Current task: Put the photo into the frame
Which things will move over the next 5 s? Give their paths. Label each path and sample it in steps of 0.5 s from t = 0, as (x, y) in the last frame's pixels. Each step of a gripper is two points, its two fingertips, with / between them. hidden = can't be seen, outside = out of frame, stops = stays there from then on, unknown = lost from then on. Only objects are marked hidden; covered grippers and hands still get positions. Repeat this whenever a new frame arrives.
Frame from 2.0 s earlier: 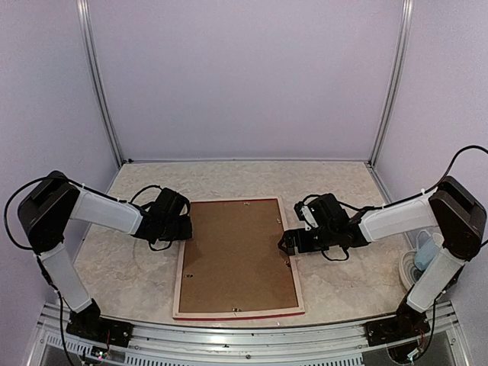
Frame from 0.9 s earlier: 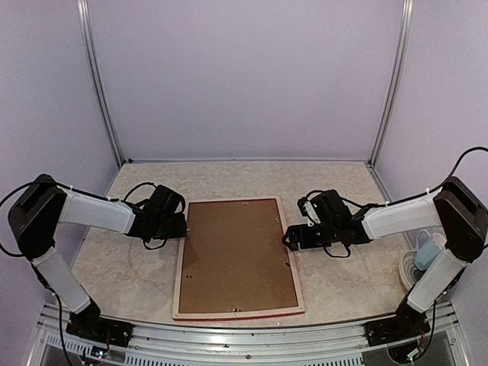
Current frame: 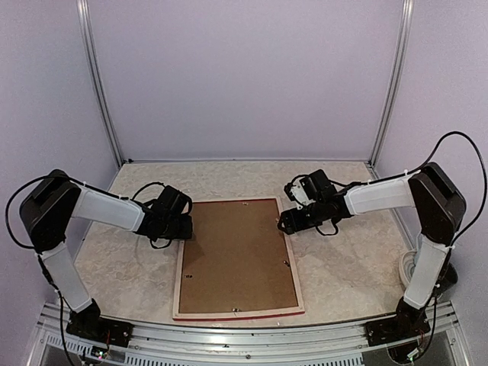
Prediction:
robot's left gripper: (179, 229)/(191, 229) (181, 229)/(190, 229) (182, 228)/(188, 228) (182, 228)/(188, 228) (183, 231)/(189, 231) (177, 235)/(187, 235) (170, 231)/(182, 230) (171, 235)/(183, 234) (172, 237)/(184, 236) (175, 236)/(187, 235) (178, 235)/(187, 234)
robot's right gripper: (279, 226)/(297, 221) (282, 234)/(292, 231) (283, 233)/(289, 232) (283, 233)/(288, 232) (280, 234)/(293, 231) (276, 219)/(288, 215) (279, 227)/(291, 224) (279, 224)/(291, 221) (280, 223)/(291, 220) stops

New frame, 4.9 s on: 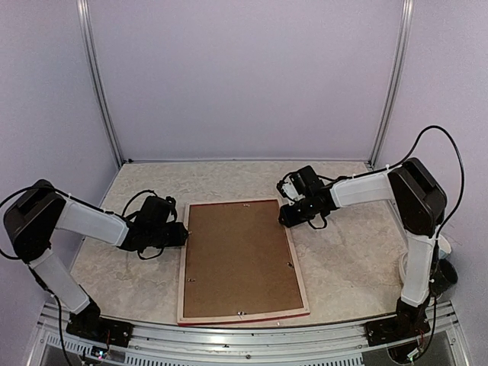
robot's left gripper: (177, 235)/(187, 234) (178, 234)/(187, 234) (179, 234)/(187, 234) (179, 234)/(187, 233) (179, 234)/(187, 233) (173, 233)/(183, 232) (164, 229)/(184, 227) (166, 257)/(195, 256) (167, 277)/(194, 276) stops
robot's right gripper: (281, 220)/(288, 218) (279, 221)/(291, 216) (278, 221)/(289, 216) (279, 221)/(287, 217) (280, 220)/(287, 217) (278, 218)/(294, 211) (285, 217)/(308, 208) (293, 240)/(316, 231) (297, 245)/(318, 235) (294, 251)/(314, 242) (291, 250)/(311, 241)

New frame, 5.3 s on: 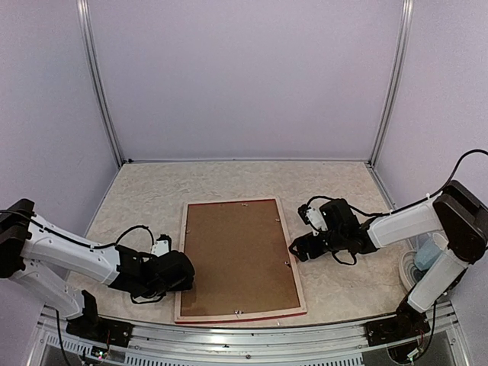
robot's left gripper: (164, 275)/(189, 273) (162, 270)/(187, 268) (167, 275)/(191, 275) (170, 274)/(189, 273) (176, 275)/(191, 274) (177, 275)/(189, 275) (177, 277)/(188, 276) (177, 276)/(185, 276) (177, 276)/(184, 276) (169, 272)/(183, 271) (175, 273)/(183, 273)

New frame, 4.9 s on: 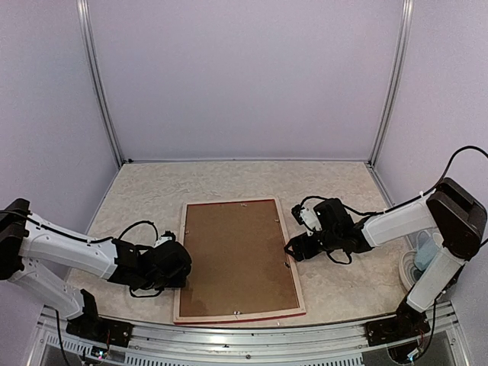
robot's left gripper: (174, 273)/(183, 273) (177, 272)/(182, 272) (176, 265)/(182, 265) (173, 248)/(183, 248) (173, 253)/(186, 254) (175, 256)/(186, 257) (173, 259)/(185, 259) (174, 261)/(183, 261) (174, 261)/(181, 261) (174, 261)/(179, 261) (170, 255)/(186, 255)

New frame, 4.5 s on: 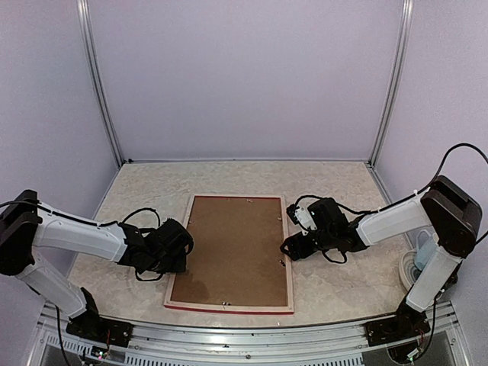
robot's left gripper: (174, 261)/(179, 261) (170, 256)/(185, 256) (162, 236)/(190, 235) (161, 243)/(183, 243) (162, 242)/(180, 240) (164, 246)/(181, 245) (167, 245)/(182, 245) stops
robot's right gripper: (281, 249)/(298, 240) (281, 249)/(299, 240) (284, 249)/(303, 239) (282, 259)/(301, 247) (279, 264)/(297, 253) (281, 264)/(296, 254) (283, 262)/(292, 256) (283, 260)/(292, 254) (273, 252)/(289, 240) (278, 261)/(294, 247) (281, 260)/(294, 249)

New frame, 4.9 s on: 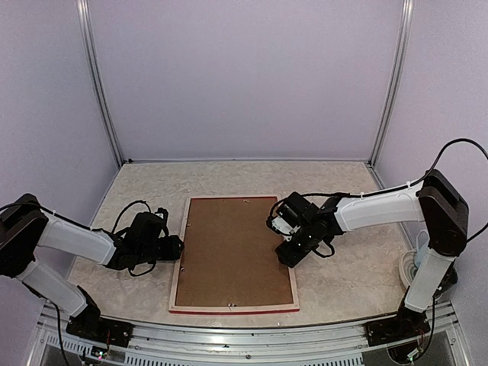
wooden picture frame with brown backing: (233, 252) (234, 253) (234, 255) (234, 255) (234, 255) (239, 252) (244, 250) (252, 246) (257, 246) stops
robot's left gripper: (168, 245)/(183, 245) (169, 245)/(183, 245) (169, 246)/(183, 245) (167, 245)/(184, 244) (160, 240)/(185, 239) (169, 247)/(192, 242) (185, 241)/(207, 235) (203, 225)/(225, 218) (214, 214)/(235, 206) (179, 210)/(201, 199) (168, 240)/(189, 231)
robot's right gripper: (281, 260)/(294, 249) (283, 259)/(293, 251) (285, 256)/(292, 251) (283, 257)/(296, 246) (285, 254)/(308, 241) (290, 260)/(312, 250) (286, 271)/(306, 262) (288, 279)/(307, 269) (290, 281)/(311, 271) (310, 246)/(334, 241) (319, 210)/(342, 212)

